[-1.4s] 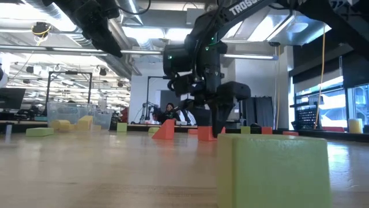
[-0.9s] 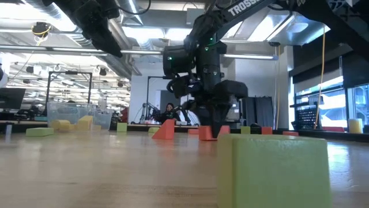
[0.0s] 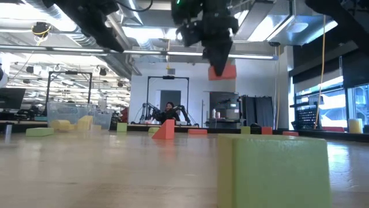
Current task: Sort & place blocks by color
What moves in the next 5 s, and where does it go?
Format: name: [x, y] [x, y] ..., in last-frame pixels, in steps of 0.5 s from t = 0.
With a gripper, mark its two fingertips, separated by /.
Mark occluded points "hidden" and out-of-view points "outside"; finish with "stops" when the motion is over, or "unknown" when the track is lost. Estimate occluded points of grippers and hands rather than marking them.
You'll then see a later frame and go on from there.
robot's left gripper: [123, 50]/[118, 43] [123, 47]/[117, 41] [143, 20]/[138, 14] [145, 19]/[142, 13] [146, 18]/[144, 11] [146, 18]/[145, 11] [146, 18]/[145, 10] [147, 20]/[144, 14] [161, 60]/[154, 56] [169, 108]/[161, 106] [173, 125]/[166, 125]
robot's right gripper: [220, 75]/[219, 77] [246, 28]/[249, 33] outside outside outside outside outside outside/[364, 3] outside outside outside

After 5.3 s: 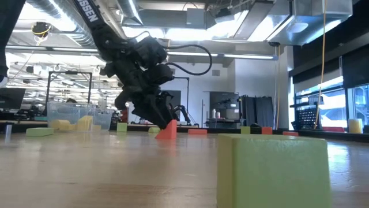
red triangular block: [168, 131] [168, 131] [187, 98] [203, 70] [215, 50] [226, 31] [231, 25] [230, 26] [231, 29] [231, 31] hidden
robot's left gripper: [173, 125]/[166, 127] [171, 137]/[164, 139] [188, 111]/[184, 109] [210, 58]/[207, 57] [223, 42]/[221, 43] [229, 34]/[227, 36] [234, 27]/[232, 29] [234, 28]/[232, 30] [233, 30]/[231, 31] [225, 30]/[223, 35] [205, 31]/[204, 35]
robot's right gripper: outside outside outside outside [249, 13]/[251, 16] [236, 17]/[238, 19] [232, 17]/[235, 19] [233, 19]/[234, 22] [231, 21]/[233, 23] [239, 25]/[241, 27] [288, 14]/[287, 22]

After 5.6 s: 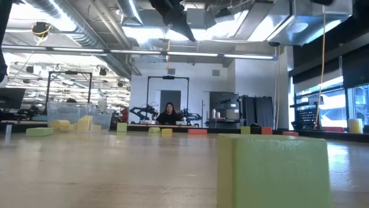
robot's left gripper: [195, 39]/[195, 40] [198, 31]/[194, 25] [197, 32]/[193, 26] [197, 32]/[192, 26] [195, 37]/[190, 32] [186, 65]/[186, 63] [198, 99]/[199, 98] [195, 118]/[197, 116] [190, 108]/[195, 105] [195, 118]/[199, 116] [198, 115]/[201, 110]
robot's right gripper: outside outside outside outside outside outside/[298, 5] outside outside stops

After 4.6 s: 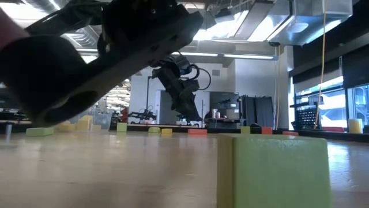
flat red block: [197, 132] [197, 132] [197, 132] [197, 132] [197, 132] [197, 132] [197, 132] [198, 129] [202, 117] [205, 105] [213, 74]
robot's left gripper: [195, 119]/[198, 117] [199, 107]/[202, 101] [191, 63]/[193, 57] [175, 47]/[177, 41] [167, 48]/[170, 42] [166, 49]/[170, 43] stops
robot's right gripper: outside outside [234, 5]/[242, 12] [208, 34]/[213, 41] [200, 91]/[202, 95] [204, 116]/[201, 116] [204, 126]/[201, 125] [206, 135]/[202, 135] [206, 132]/[205, 132] [212, 103]/[211, 105] [219, 73]/[220, 74]

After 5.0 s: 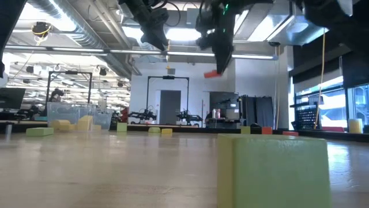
flat red block: [213, 74] [265, 39] [359, 14] hidden hidden hidden hidden hidden hidden hidden hidden
robot's left gripper: [165, 49]/[168, 45] [169, 45]/[170, 40] [174, 30]/[170, 23] [172, 30]/[167, 22] [171, 31]/[167, 23] [171, 32]/[167, 24] [160, 49]/[160, 43] [154, 58]/[155, 52] [145, 74]/[148, 71] [131, 105]/[135, 105] [125, 117]/[127, 119]
robot's right gripper: [219, 73]/[220, 74] [258, 31]/[260, 37] outside outside outside outside outside [277, 6]/[289, 18] [264, 32]/[275, 38] [264, 42]/[273, 46] [264, 46]/[273, 50]

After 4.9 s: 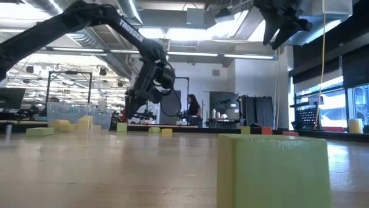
green cube: [122, 127] [122, 127] [121, 127] [121, 127] [121, 127] [132, 102] [119, 44] [58, 12] hidden hidden hidden
robot's left gripper: [126, 117]/[128, 118] [120, 119]/[121, 121] [118, 122]/[119, 124] [120, 125]/[121, 127] [115, 129]/[116, 131] [131, 106]/[132, 106] [121, 46]/[120, 42] [50, 16]/[50, 6] outside outside outside
robot's right gripper: [264, 46]/[273, 50] [265, 48]/[273, 52] [265, 49]/[274, 53] [265, 49]/[274, 53] [265, 49]/[273, 53] [265, 49]/[273, 53] [264, 49]/[273, 53] [264, 49]/[272, 53] [250, 20]/[251, 32] [247, 15]/[246, 27] [246, 14]/[245, 26]

